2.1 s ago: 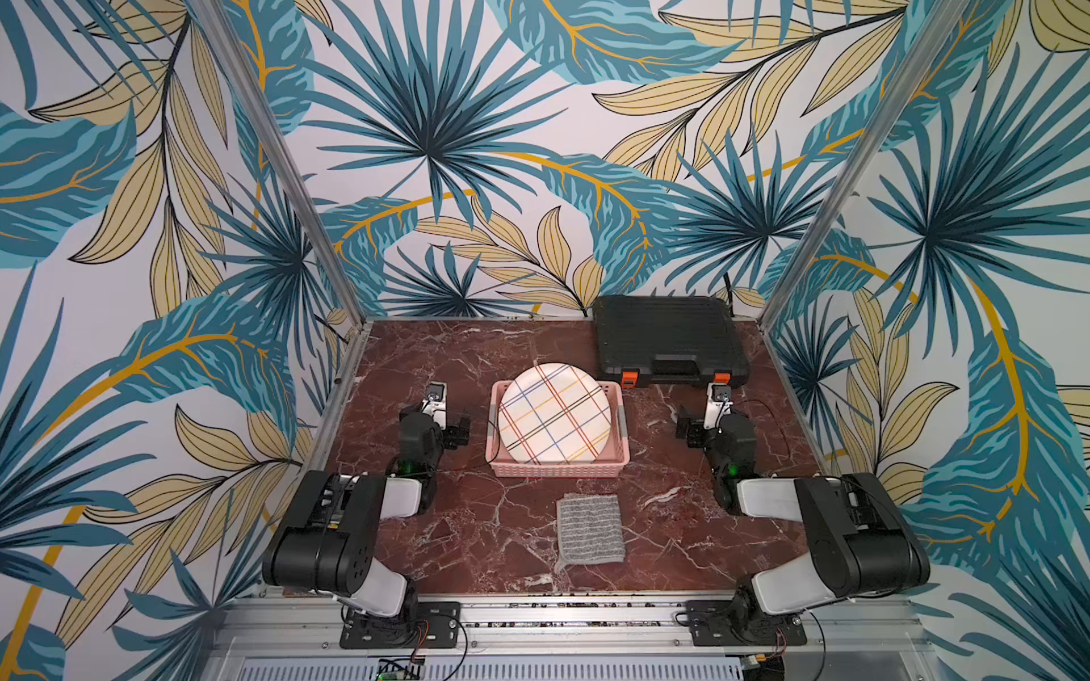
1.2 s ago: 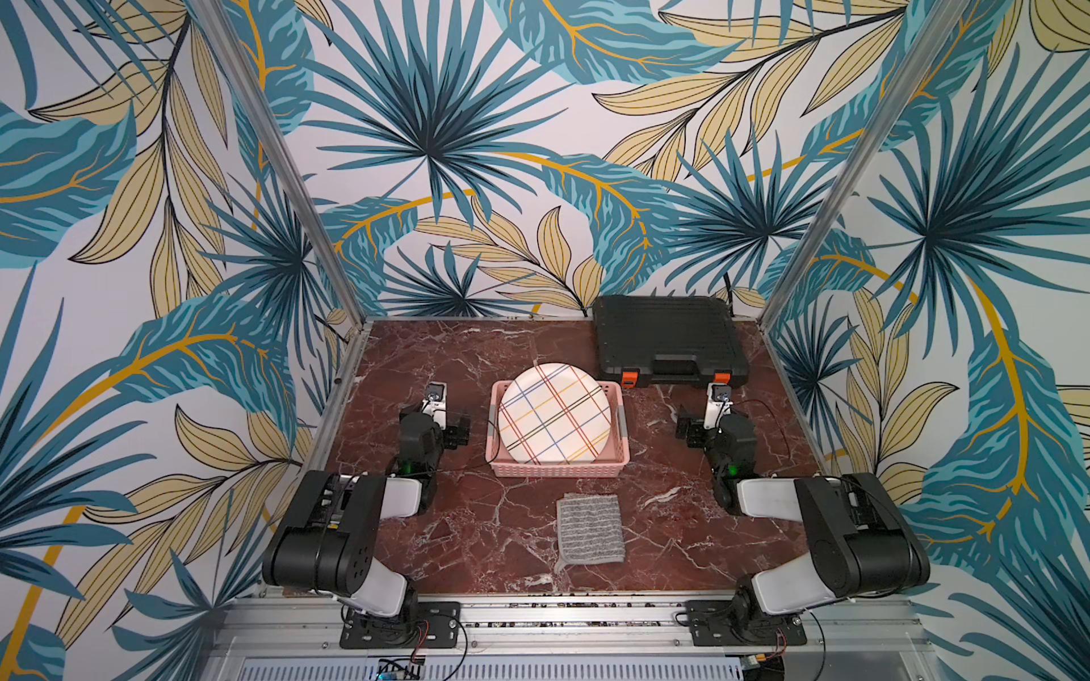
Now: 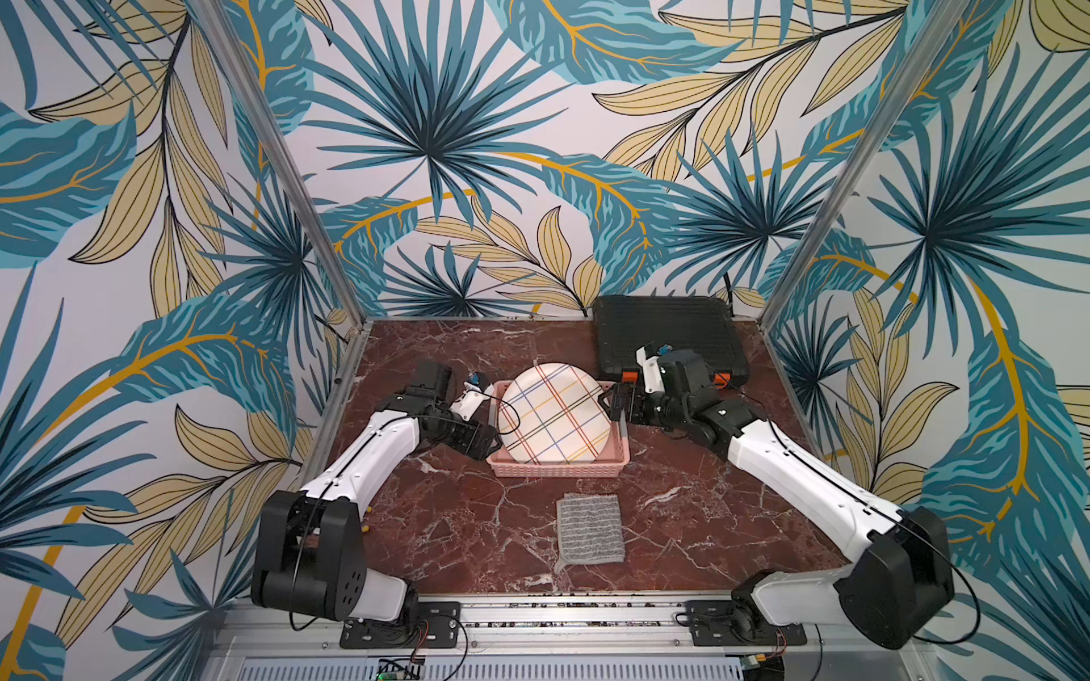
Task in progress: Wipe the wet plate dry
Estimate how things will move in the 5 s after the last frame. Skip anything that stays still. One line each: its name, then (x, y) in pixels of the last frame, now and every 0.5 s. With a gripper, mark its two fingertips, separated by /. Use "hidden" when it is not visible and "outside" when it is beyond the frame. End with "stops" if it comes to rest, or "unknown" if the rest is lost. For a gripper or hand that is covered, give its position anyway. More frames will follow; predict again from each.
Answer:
left gripper: (499, 446)/(479, 429) (509, 451)/(496, 432) (511, 449)/(499, 434) (513, 453)/(502, 438) (513, 454)/(502, 440) (511, 456)/(501, 442) (507, 458)/(498, 446) (504, 458)/(499, 452) (507, 450)/(503, 447) (506, 422)/(502, 422) (509, 411)/(505, 413)
right gripper: (599, 398)/(615, 414) (584, 407)/(598, 421) (586, 402)/(599, 417) (584, 405)/(599, 419) (585, 407)/(601, 420) (584, 408)/(599, 421) (580, 408)/(593, 420) (573, 413)/(581, 420) (571, 407)/(576, 411) (581, 395)/(585, 398) (586, 400)/(589, 403)

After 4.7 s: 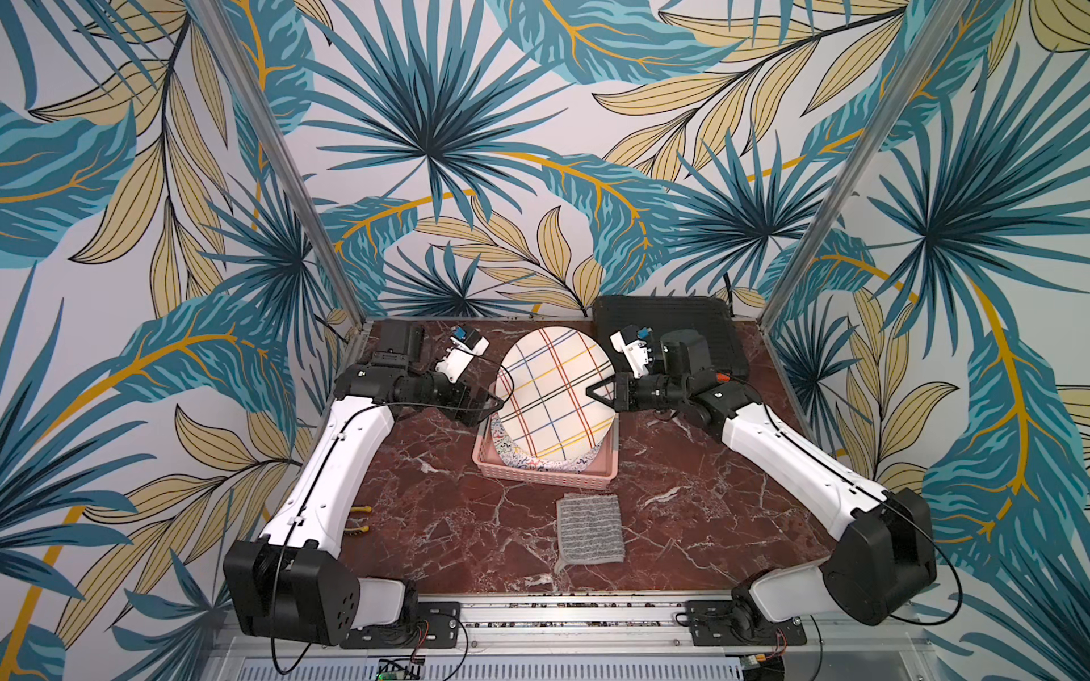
plaid plate: (555, 393) (553, 411) (563, 409) (563, 406) (558, 407) (553, 401) (542, 387) (535, 380) (536, 380) (542, 385) (543, 389)
gray cloth: (591, 529) (591, 529) (591, 529) (591, 529) (591, 529) (591, 529) (591, 529) (591, 532) (587, 518) (551, 427) (546, 366)
left gripper: (504, 403)/(501, 405) (513, 418)/(510, 421) (515, 414)/(512, 418) (515, 409)/(512, 413) (513, 406)/(509, 410) (507, 399)/(503, 402) (499, 388)/(495, 391) (494, 384)/(491, 387) (497, 383)/(493, 386) (501, 387)/(498, 390) (502, 391)/(499, 394)
right gripper: (586, 392)/(589, 395) (586, 407)/(589, 410) (597, 405)/(601, 409) (598, 402)/(602, 405) (594, 401)/(598, 405) (609, 411)/(614, 424) (591, 486)/(604, 510) (569, 515)/(582, 535) (576, 513)/(582, 522) (542, 421)/(546, 427) (536, 370)/(541, 374)

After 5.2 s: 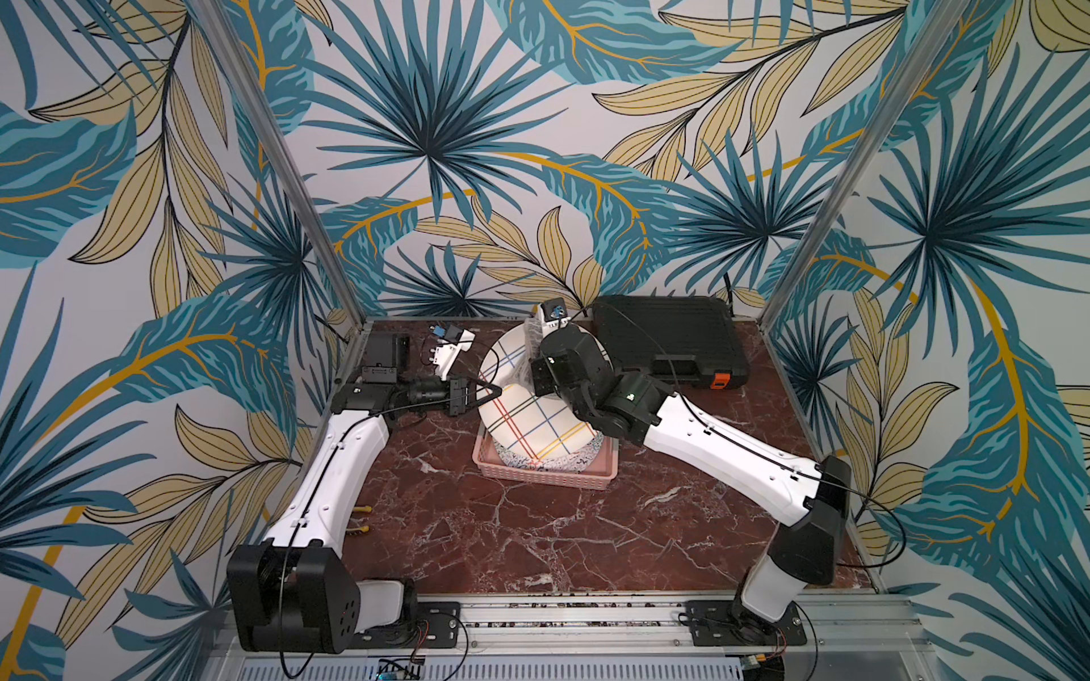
plaid plate: (543, 390) (543, 388) (542, 390) (542, 390) (542, 390) (543, 387) (542, 387) (547, 402) (558, 423) (562, 428) (564, 431)
gray cloth: (548, 351) (555, 349) (513, 363) (555, 394) (575, 393) (504, 431) (555, 439) (618, 393) (555, 350) (516, 349) (529, 362)
left gripper: (502, 392)/(499, 395) (502, 390)/(499, 393) (499, 392)/(496, 395) (500, 393)/(496, 397) (501, 393)/(497, 396) (500, 391)/(497, 394) (499, 390)/(496, 394) (503, 401)/(500, 404) (516, 414)/(513, 417) (523, 415)/(519, 418) (525, 416)/(522, 419)
right gripper: (538, 359)/(543, 363) (550, 358)/(554, 363) (506, 364)/(509, 369) (544, 392)/(547, 397) (567, 392)/(571, 397) (502, 425)/(505, 430) (554, 434)/(557, 440) (617, 385)/(620, 390) (557, 332)/(560, 338) (519, 337)/(523, 340) (536, 358)/(539, 361)

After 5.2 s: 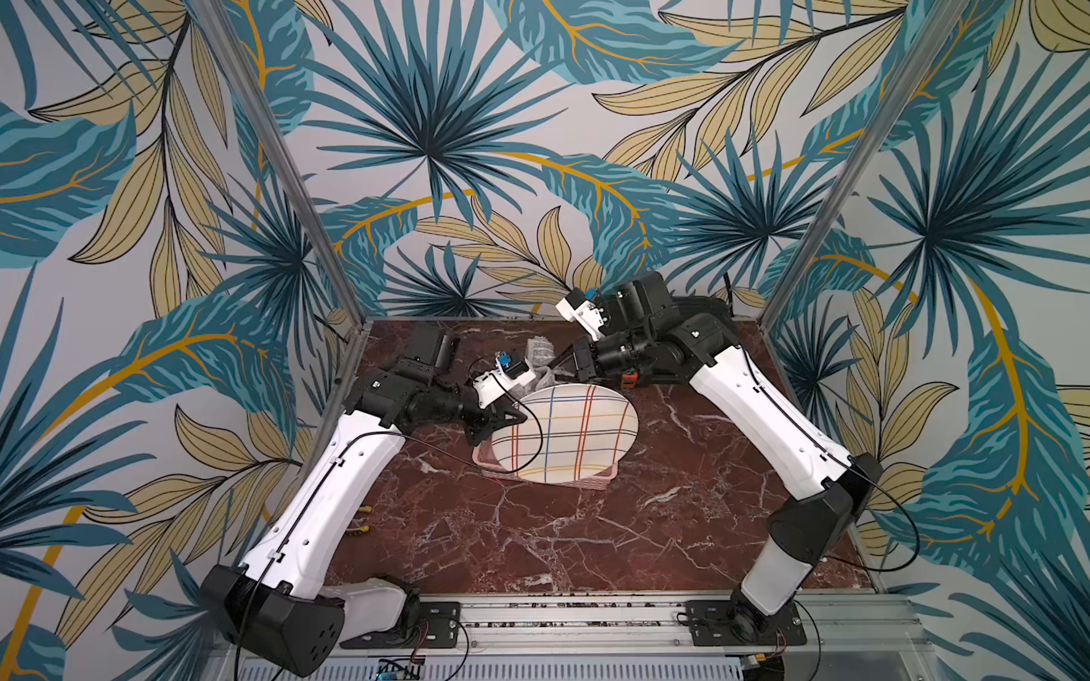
plaid plate: (565, 432) (557, 425) (549, 412) (538, 403) (536, 391) (536, 376) (536, 372) stops
gray cloth: (538, 368) (574, 363) (597, 364) (605, 386) (605, 402) (596, 419) (577, 434) (555, 440) (529, 440) (503, 436) (475, 421)
left gripper: (526, 417)/(523, 421) (519, 409)/(516, 413) (512, 391)/(509, 394) (503, 367)/(499, 370) (497, 354)/(494, 358) (493, 344)/(489, 347) stops
right gripper: (547, 366)/(550, 369) (582, 363)/(585, 366) (601, 360)/(604, 364) (606, 375)/(610, 378) (608, 389)/(611, 393) (600, 406)/(603, 409) (586, 426)/(590, 429) (568, 436)/(571, 439) (537, 439)/(541, 443) (507, 433)/(510, 438) (476, 415)/(479, 420)

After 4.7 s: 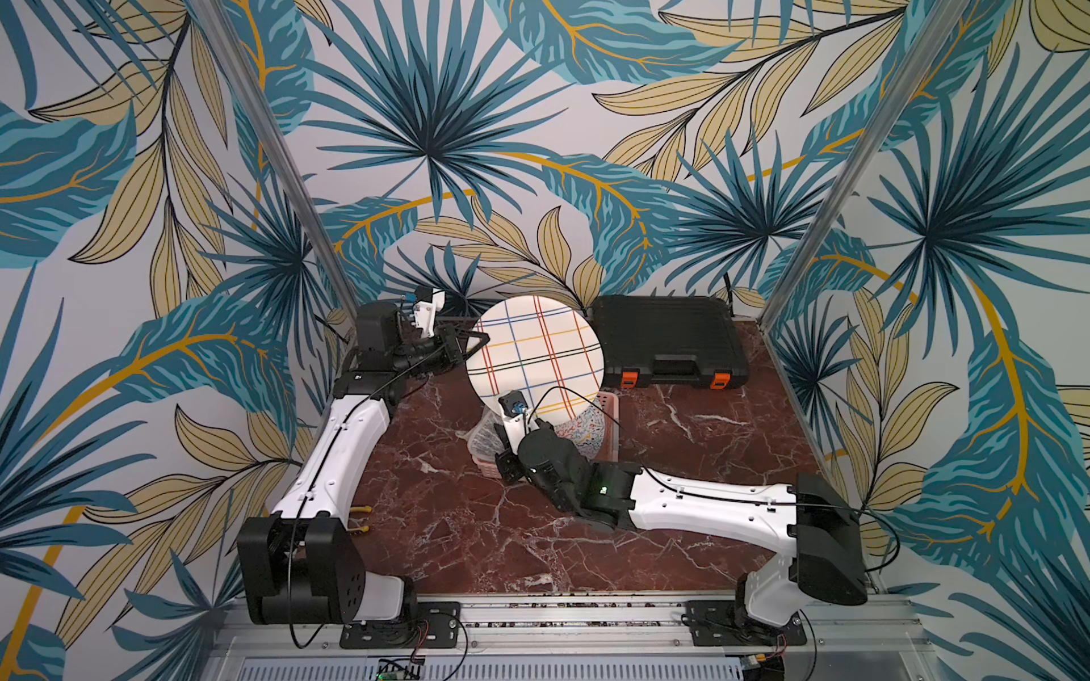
plaid plate: (535, 361) (539, 369) (537, 374) (534, 376) (531, 375) (530, 375) (536, 380) (554, 402) (573, 411) (659, 440) (705, 456)
gray cloth: (494, 434) (463, 413) (474, 394) (544, 456) (565, 513) (565, 536) stops
left gripper: (489, 337)/(485, 340) (494, 343)/(491, 346) (493, 347)/(489, 350) (491, 349)/(487, 352) (489, 348)/(486, 351) (489, 347)/(485, 351) (494, 350)/(490, 353) (514, 363)/(510, 366) (526, 368)/(522, 374) (524, 367)/(513, 384) (523, 369)/(509, 390)
right gripper: (496, 429)/(499, 434) (463, 405)/(466, 410) (478, 388)/(482, 393) (545, 450)/(548, 455) (556, 508)/(562, 515) (555, 516)/(571, 535) (588, 462)/(606, 485) (595, 416)/(607, 429) (611, 406)/(615, 411) (685, 447)/(689, 452) (722, 472)/(724, 477)

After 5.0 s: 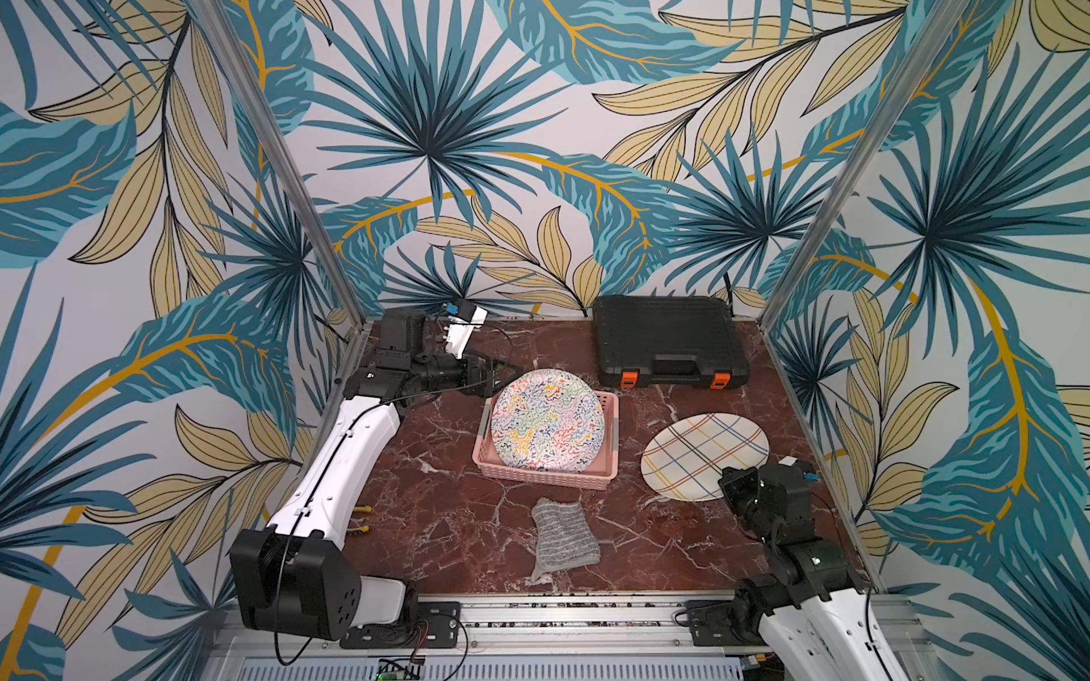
plaid plate: (705, 456) (697, 439) (691, 439) (690, 445) stops
multicolored speckled plate: (548, 424) (548, 424) (548, 424) (548, 424) (548, 424) (548, 424) (548, 424) (549, 424) (548, 425) (537, 429) (527, 431)
pink plastic basket: (547, 438) (547, 438) (547, 438) (547, 438) (547, 438) (547, 438) (547, 438) (548, 438) (548, 439) (540, 443) (516, 441)
right gripper: (722, 472)/(724, 477) (715, 453)/(719, 458) (710, 455)/(714, 460) (709, 460)/(712, 466) (714, 471)/(721, 485) (699, 464)/(714, 490) (611, 418)/(627, 437) (576, 404)/(592, 417) (574, 408)/(587, 419) (566, 408)/(574, 414) (564, 407)/(569, 410)

